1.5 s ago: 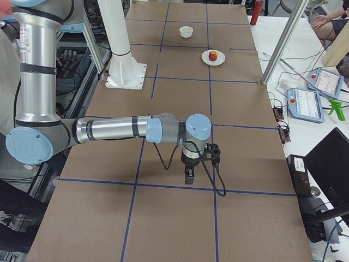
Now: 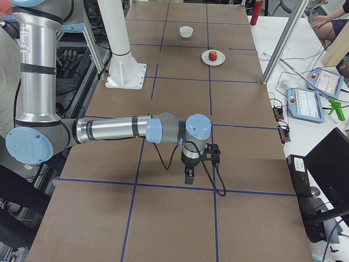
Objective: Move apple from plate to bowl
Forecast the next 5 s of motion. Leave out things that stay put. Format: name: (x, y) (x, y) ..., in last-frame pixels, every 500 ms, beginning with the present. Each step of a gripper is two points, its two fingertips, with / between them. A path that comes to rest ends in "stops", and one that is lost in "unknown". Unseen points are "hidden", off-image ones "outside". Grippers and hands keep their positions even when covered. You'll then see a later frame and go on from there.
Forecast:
red-yellow apple: (213, 56) (213, 56) (213, 56) (213, 56) (213, 56) (213, 56) (213, 56) (213, 56) (213, 56) (213, 54) (208, 42)
robot's left gripper: outside (201, 8)/(199, 13) (201, 26)/(200, 30) (204, 42)/(204, 46) (207, 50)/(208, 56) (209, 52)/(209, 59) (209, 54)/(210, 60) (209, 54)/(210, 61) (210, 56)/(211, 62) (212, 56)/(212, 60) (209, 44)/(209, 48)

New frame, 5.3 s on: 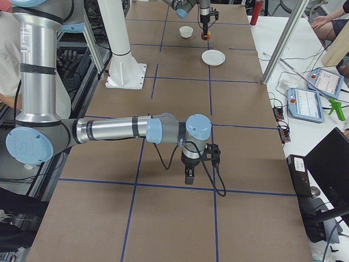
red-yellow apple: (206, 35) (197, 25) (189, 15) (190, 18) (190, 21) (188, 24) (187, 27) (186, 29) stops
robot's left gripper: (201, 35)/(201, 39) (191, 20)/(189, 24) (187, 18)/(186, 22) (187, 20)/(186, 24) (188, 23)/(187, 26) (186, 27)/(185, 30) (186, 28)/(185, 32) (184, 31)/(183, 34) (184, 30)/(183, 34) (184, 21)/(183, 24) (191, 5)/(190, 8)

